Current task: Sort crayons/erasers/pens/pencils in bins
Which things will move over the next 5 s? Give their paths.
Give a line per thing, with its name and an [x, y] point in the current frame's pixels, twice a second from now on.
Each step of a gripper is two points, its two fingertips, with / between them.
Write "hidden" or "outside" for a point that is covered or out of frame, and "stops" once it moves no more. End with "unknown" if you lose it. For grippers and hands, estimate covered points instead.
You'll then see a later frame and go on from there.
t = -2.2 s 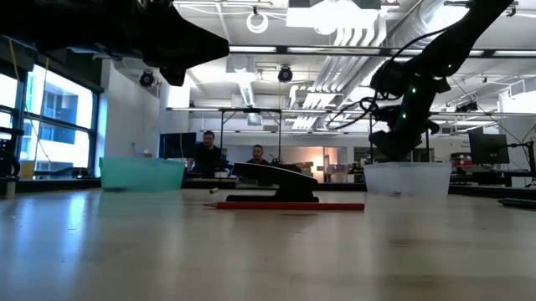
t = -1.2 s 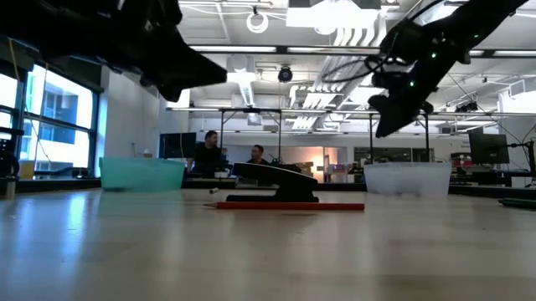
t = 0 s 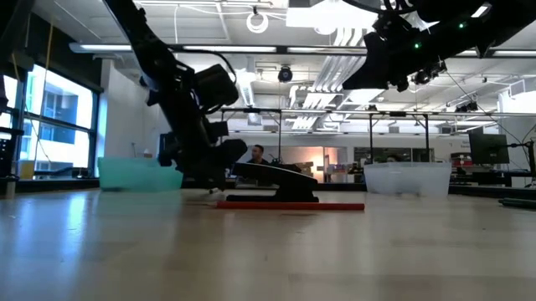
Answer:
dark marker with white end: [214, 191] [214, 191] [216, 191] [227, 182] [247, 165] [261, 110] [267, 58] [271, 38] [273, 35] [272, 38] [274, 56]
robot's left gripper: [211, 185]/[224, 186] [215, 191]/[223, 192] [221, 193]/[222, 193] [228, 179]/[229, 179] [248, 169]/[249, 169] [259, 113]/[259, 112] [260, 68]/[260, 67] [268, 44]/[268, 42] [269, 43]/[268, 42] [269, 48]/[269, 45] [266, 91]/[266, 85]
robot's right gripper: [343, 86]/[343, 86] [343, 85]/[343, 85] [343, 85]/[343, 85] [344, 88]/[344, 88] [345, 105]/[345, 105] [302, 109]/[302, 109] [288, 54]/[289, 67] [277, 24]/[279, 37] [273, 19]/[275, 29] [267, 27]/[267, 28] [268, 35]/[269, 36]

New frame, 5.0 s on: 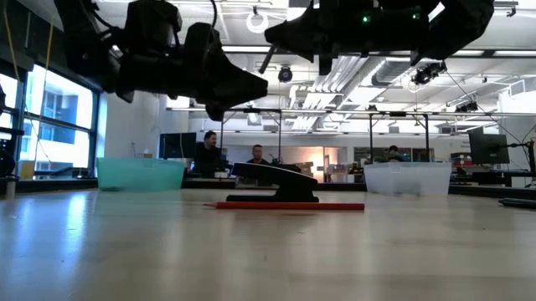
dark marker with white end: [270, 54] [341, 76] [377, 100] [411, 124] [444, 133] [474, 112] hidden hidden hidden hidden hidden
robot's left gripper: [268, 90]/[268, 85] [229, 97]/[228, 95] [207, 105]/[207, 105] [205, 104]/[205, 104] [210, 112]/[210, 112] [210, 119]/[210, 119] [214, 119]/[214, 119] stops
robot's right gripper: [268, 35]/[268, 36] [330, 68]/[331, 68] [378, 133]/[378, 133] [392, 153]/[393, 153] [423, 136]/[424, 136] [463, 115]/[464, 115] outside outside outside outside [382, 105]/[381, 106]

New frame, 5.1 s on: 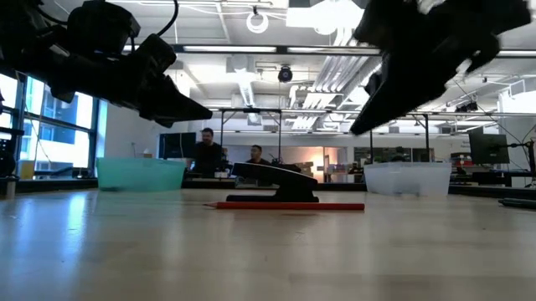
red pencil: [286, 206] [286, 206] [279, 191] [269, 128] [259, 39] hidden hidden [231, 2] [209, 36] [174, 89] [148, 138]
robot's left gripper: [215, 115]/[215, 115] [215, 115]/[215, 115] [217, 107]/[217, 107] [217, 66]/[217, 66] outside outside outside outside outside [186, 85]/[186, 85] [163, 142]/[163, 142]
robot's right gripper: [358, 127]/[356, 128] [349, 202]/[344, 198] [351, 209]/[351, 209] [321, 174]/[321, 174] [281, 44]/[281, 45] outside outside outside [248, 33]/[251, 46] [297, 96]/[297, 96] [309, 85]/[309, 85]

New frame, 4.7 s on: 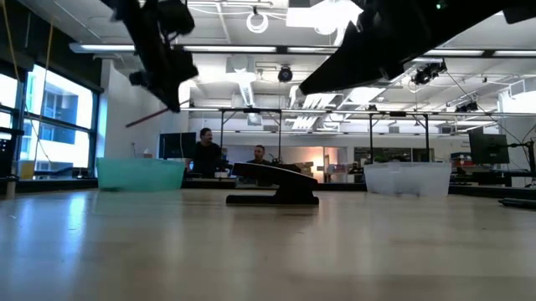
red pencil: [157, 114] [142, 155] [137, 172] hidden hidden hidden hidden hidden hidden hidden hidden
robot's left gripper: [174, 110]/[175, 111] [159, 155]/[159, 155] [155, 174]/[156, 175] [153, 166]/[157, 167] [185, 112]/[185, 112] [207, 41]/[207, 41] [188, 22]/[188, 22] [186, 20]/[186, 20] [181, 13]/[181, 13] stops
robot's right gripper: [303, 90]/[303, 90] [309, 85]/[309, 85] [309, 85]/[309, 85] [311, 88]/[311, 88] [333, 65]/[333, 65] [383, 63]/[383, 63] [478, 134]/[478, 134] [510, 168]/[518, 169] [503, 190]/[517, 188] [508, 212]/[522, 210] [505, 208]/[508, 207]

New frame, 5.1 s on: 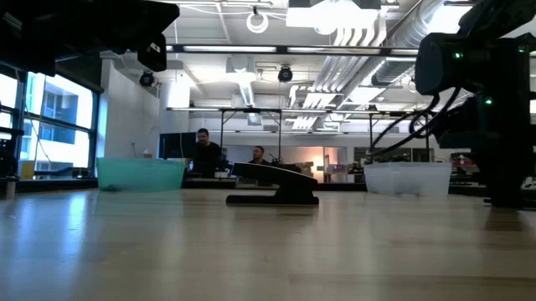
black pen: [523, 203] [473, 155] [419, 102] [400, 119] [402, 154] [405, 181] [405, 188] stops
robot's left gripper: [181, 12]/[181, 12] [182, 13]/[182, 13] [182, 13]/[182, 13] [182, 13]/[182, 13] [182, 13]/[182, 13] [183, 14]/[183, 14] [183, 14]/[183, 14] [181, 17]/[181, 17] [185, 57]/[185, 57] [80, 72]/[80, 72] outside
robot's right gripper: [501, 205]/[504, 205] [422, 152]/[425, 154] [374, 78]/[376, 79] [380, 105]/[382, 105] [386, 157]/[389, 157] [384, 172]/[386, 172] [383, 174]/[387, 173] [369, 149]/[371, 149] [332, 96]/[333, 96] [336, 71]/[336, 71] [337, 63]/[337, 63]

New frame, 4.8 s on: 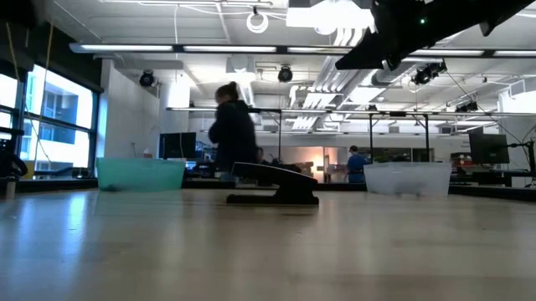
robot's left gripper: outside outside outside outside outside [120, 13]/[119, 12] [193, 11]/[193, 10] [249, 1]/[249, 0] [286, 6]/[286, 5] [305, 18]/[305, 17] [305, 21]/[304, 14]
robot's right gripper: [337, 66]/[337, 66] [337, 60]/[337, 60] [337, 58]/[337, 58] [337, 60]/[337, 60] [339, 64]/[339, 64] [328, 86]/[328, 86] [332, 85]/[332, 85] [339, 35]/[339, 36] outside/[304, 0] outside outside

